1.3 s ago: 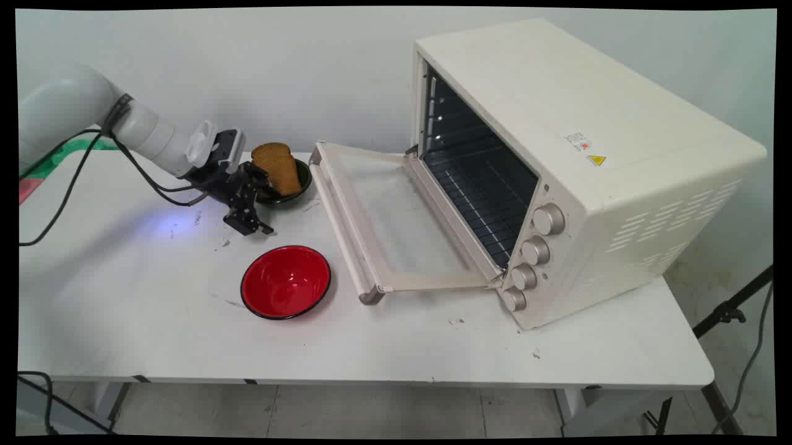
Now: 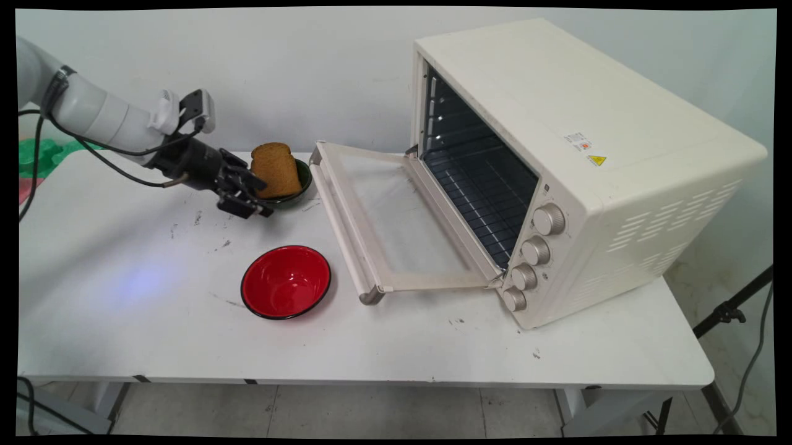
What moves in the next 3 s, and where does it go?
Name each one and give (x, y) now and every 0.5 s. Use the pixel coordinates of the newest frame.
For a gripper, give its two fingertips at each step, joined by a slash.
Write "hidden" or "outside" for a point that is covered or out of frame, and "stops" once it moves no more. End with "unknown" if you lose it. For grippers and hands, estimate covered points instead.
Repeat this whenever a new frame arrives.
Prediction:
glass oven door with handle: (395, 219) (395, 219) (395, 219) (395, 219) (397, 214) (404, 203) (423, 186)
black robot gripper: (273, 200)/(269, 215) (296, 201)/(292, 208) (316, 206)/(312, 213) (331, 216)/(327, 222) (348, 216)/(345, 222) (360, 201)/(357, 208) (379, 169)/(376, 174)

